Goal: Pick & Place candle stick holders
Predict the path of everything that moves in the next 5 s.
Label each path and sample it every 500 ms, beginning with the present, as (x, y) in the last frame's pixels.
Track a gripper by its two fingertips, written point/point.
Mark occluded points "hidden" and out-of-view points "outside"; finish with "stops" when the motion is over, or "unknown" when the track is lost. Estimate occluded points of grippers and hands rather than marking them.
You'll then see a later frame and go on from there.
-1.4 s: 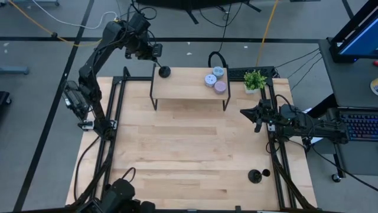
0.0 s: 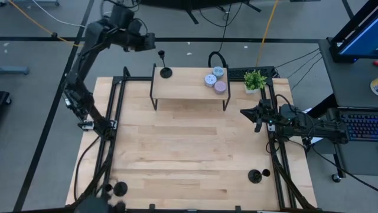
robot's left gripper: (153, 48)/(156, 48) (142, 75)/(144, 75) (145, 101)/(148, 101) (137, 139)/(140, 140) (109, 168)/(112, 169) (106, 179)/(109, 180) (96, 181)/(104, 184) (99, 183)/(107, 186) (102, 184)/(110, 188) (112, 184)/(113, 185) (118, 182)/(118, 182)

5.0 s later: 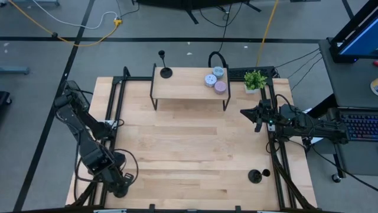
black candlestick holder: (116, 189) (134, 162) (151, 135) (169, 108) (161, 89) (161, 86) (161, 82) stops
robot's left gripper: (118, 182)/(118, 182) (142, 166)/(142, 166) (159, 139)/(159, 139) (157, 103)/(157, 103) (150, 84)/(151, 84) (151, 80)/(151, 80) (152, 73)/(152, 73) stops

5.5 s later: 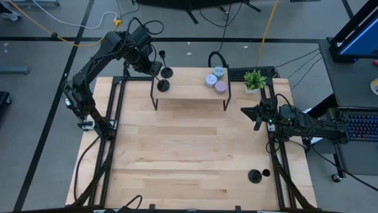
robot's left gripper: (150, 73)/(153, 74) (153, 72)/(157, 73) (152, 65)/(156, 66) (145, 64)/(148, 67) (150, 88)/(152, 92) (145, 104)/(146, 107) (144, 106)/(146, 109) (149, 113)/(149, 116) (142, 117)/(143, 122) (134, 116)/(134, 122) (138, 121)/(137, 126)
robot's right gripper: (242, 108)/(242, 108) (242, 108)/(242, 108) (242, 108)/(242, 108) (242, 108)/(242, 108) (243, 114)/(243, 114) (243, 118)/(243, 118) (245, 131)/(245, 131) (247, 145)/(247, 145) (253, 151)/(253, 151) stops

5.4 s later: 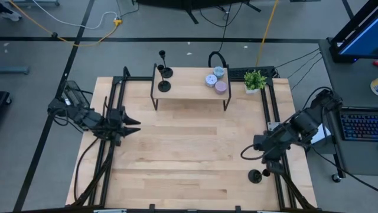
robot's right gripper: (262, 163)/(262, 163) (267, 167)/(267, 167) (267, 167)/(267, 167) (266, 163)/(269, 160) (269, 167)/(275, 162) (270, 172)/(275, 167) (266, 172)/(271, 167) (267, 172)/(271, 167) (266, 172)/(271, 167) (266, 176)/(270, 172) (265, 173)/(266, 173)

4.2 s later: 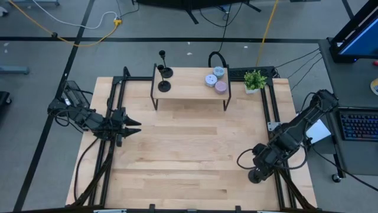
black candlestick holder: (259, 175) (258, 175) (258, 175) (243, 170) (226, 163) (215, 154) (206, 149) (199, 147) (197, 147) stops
robot's left gripper: (142, 125)/(142, 130) (142, 125)/(142, 130) (146, 123)/(146, 128) (159, 128)/(159, 133) (174, 127)/(175, 135) (194, 131)/(196, 140) (208, 133)/(210, 142) (209, 136)/(212, 144) (209, 138)/(212, 144) (209, 143)/(210, 144) (209, 144)/(210, 145)
robot's right gripper: (267, 174)/(272, 170) (267, 175)/(268, 173) (263, 172)/(263, 172) (249, 166)/(249, 166) (236, 156)/(236, 156) (227, 146)/(227, 146) (219, 141)/(219, 140) (212, 139)/(212, 139) stops

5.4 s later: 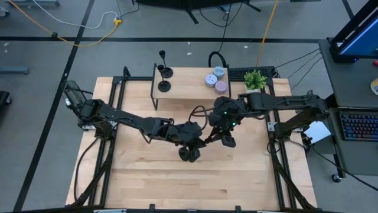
black candlestick holder: (193, 148) (197, 131) (190, 98) (189, 83) (190, 73) (186, 71) (185, 70) stops
robot's left gripper: (206, 144)/(206, 145) (206, 127)/(207, 127) (196, 87)/(197, 87) (198, 68)/(199, 68) (192, 60)/(193, 60) (188, 60)/(189, 60) (187, 60)/(188, 60) (187, 60)/(189, 60) (187, 60)/(189, 61) (183, 60)/(190, 61) (183, 59)/(190, 60)
robot's right gripper: (212, 140)/(211, 136) (227, 133)/(226, 129) (250, 127)/(248, 123) (256, 128)/(255, 125) stops

